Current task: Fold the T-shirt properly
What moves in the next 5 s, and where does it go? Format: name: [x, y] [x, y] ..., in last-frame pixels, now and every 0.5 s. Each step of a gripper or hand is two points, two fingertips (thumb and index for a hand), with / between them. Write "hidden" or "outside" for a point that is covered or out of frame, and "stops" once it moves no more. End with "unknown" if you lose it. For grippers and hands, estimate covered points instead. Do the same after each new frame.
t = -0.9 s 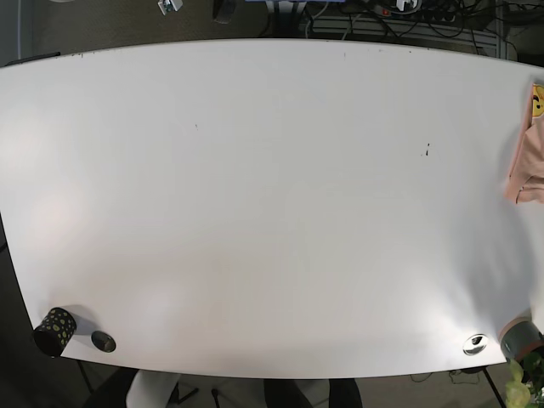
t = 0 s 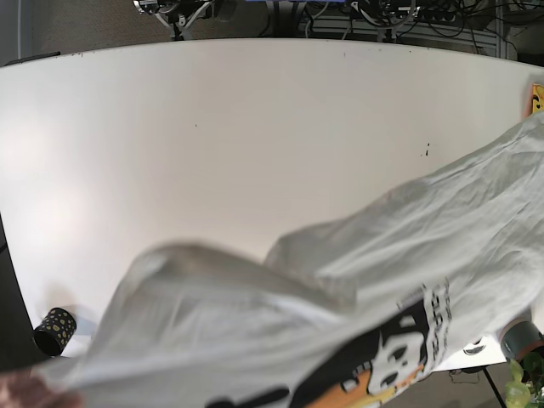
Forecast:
white printed T-shirt: [348, 310] [302, 235] [290, 228] [282, 220] stops
pink garment with yellow print: [530, 149] [530, 149] [530, 149] [530, 149] [530, 149] [530, 149] [530, 149] [530, 149] [531, 177] hidden hidden
hand on the left: [82, 398]/[53, 381] [139, 173]/[138, 150] [150, 159]/[157, 130] [185, 125]/[180, 91] [205, 112]/[194, 78] [230, 143]/[209, 103] [245, 219]/[227, 180] [253, 326]/[248, 292] [254, 321]/[249, 292] [246, 355]/[247, 329] [237, 389]/[244, 366]
hand on the right: outside [157, 359]/[167, 358] [212, 375]/[225, 360] [215, 372]/[235, 360] [220, 369]/[240, 356] [234, 371]/[250, 360] [335, 296]/[354, 288] [496, 171]/[523, 167] [513, 181]/[524, 181] outside outside
robot's left gripper: [386, 13]/[359, 10] outside outside outside outside [399, 17]/[362, 7] [404, 41]/[368, 30] [427, 83]/[384, 77] [448, 102]/[401, 99] stops
robot's right gripper: [207, 16]/[197, 17] outside outside outside outside outside [157, 39]/[146, 40] [150, 79]/[129, 81] [131, 75]/[108, 72] [152, 72]/[131, 68] [161, 81]/[143, 77]

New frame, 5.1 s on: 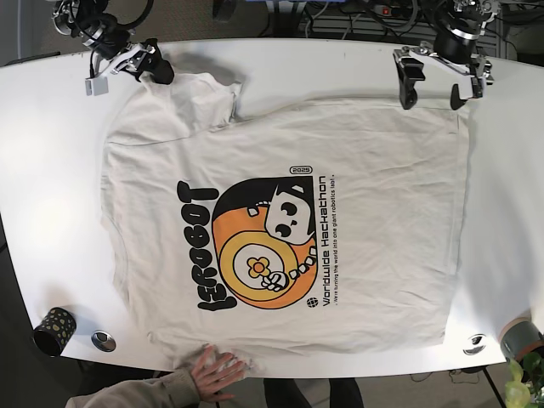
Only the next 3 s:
robot's left gripper: [456, 105]/[410, 103] [483, 113]/[445, 123] [463, 101]/[463, 101] [452, 111]/[452, 111] [456, 115]/[456, 115] [469, 93]/[469, 93] [468, 95]/[468, 95]
robot's right gripper: [165, 80]/[151, 77] [161, 78]/[159, 78] [160, 72]/[158, 72] [160, 72]/[158, 72] [157, 76]/[155, 76] [158, 66]/[156, 66] [152, 67]/[151, 67]

